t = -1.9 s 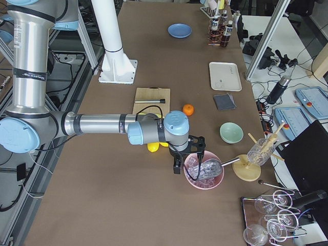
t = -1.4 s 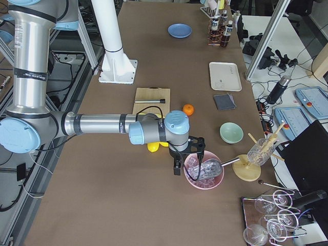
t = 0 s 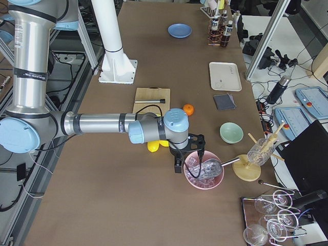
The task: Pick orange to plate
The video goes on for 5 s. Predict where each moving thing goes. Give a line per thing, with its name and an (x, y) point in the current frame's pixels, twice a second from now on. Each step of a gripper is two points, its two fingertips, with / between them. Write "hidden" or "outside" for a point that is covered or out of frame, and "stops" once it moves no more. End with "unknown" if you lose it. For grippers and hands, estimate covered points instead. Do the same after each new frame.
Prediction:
robot's left gripper: outside/(187, 1) outside/(186, 0) outside/(185, 1) outside/(183, 2) outside/(183, 2) outside/(183, 3) (185, 5)/(183, 9) (183, 13)/(181, 16) (180, 19)/(178, 22) (179, 22)/(176, 24) (180, 24)/(177, 27)
robot's right gripper: (180, 152)/(179, 170) (177, 155)/(176, 172) (177, 155)/(176, 173) (177, 154)/(176, 172) (177, 153)/(176, 171) (178, 152)/(177, 170) (178, 150)/(178, 168) (178, 147)/(178, 165) (177, 145)/(177, 163) stops

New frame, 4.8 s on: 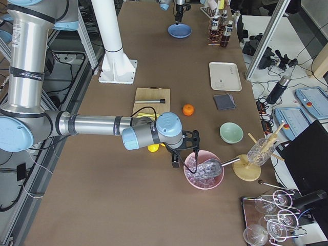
blue plate: (180, 31) (180, 31) (180, 32) (181, 34) (184, 37) (186, 44) (183, 58) (174, 70) (178, 73) stops
robot's left gripper: (179, 23)/(176, 26) (180, 25)/(178, 27) (180, 27)/(179, 27) (182, 26)/(182, 26) (184, 26)/(184, 26) (183, 38)/(183, 38) (178, 52)/(178, 52) (170, 63)/(170, 63) (174, 63)/(174, 63) (174, 59)/(177, 61) (177, 55)/(180, 58)
robot's right gripper: (177, 145)/(177, 163) (177, 145)/(177, 163) (177, 145)/(177, 163) (178, 144)/(178, 161) (184, 136)/(183, 153) (192, 115)/(192, 130) (194, 101)/(194, 114) (194, 100)/(195, 113) (194, 98)/(194, 111) (192, 98)/(192, 110) (191, 99)/(191, 110)

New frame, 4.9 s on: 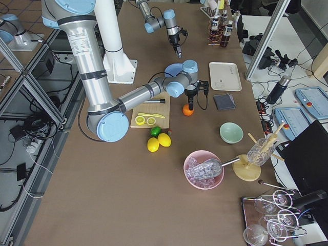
orange: (188, 110) (188, 110) (189, 109) (190, 106) (186, 94) (181, 82) (178, 73) stops
robot's left gripper: (176, 56)/(179, 58) (178, 55)/(180, 58) (178, 55)/(180, 58) (179, 53)/(182, 56) (190, 39)/(189, 43) (195, 23)/(194, 28) (192, 15)/(192, 20) (190, 12)/(190, 17) (190, 12)/(190, 17) (189, 11)/(189, 16) (186, 3)/(185, 9)
robot's right gripper: (191, 99)/(191, 110) (190, 102)/(190, 112) (188, 105)/(188, 115) (190, 102)/(190, 110) (190, 84)/(190, 91) (182, 73)/(182, 80) (177, 69)/(178, 76) (178, 70)/(179, 76) (179, 68)/(180, 75) (182, 62)/(182, 71) (188, 69)/(189, 78)

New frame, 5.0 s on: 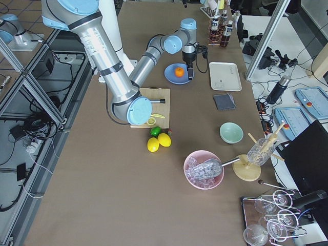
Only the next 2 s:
robot's left gripper: (186, 2)/(185, 8) outside/(181, 0) stops
robot's right gripper: (189, 72)/(190, 80) (193, 104)/(197, 116) (185, 134)/(188, 151) (176, 151)/(178, 169) (175, 153)/(177, 171)

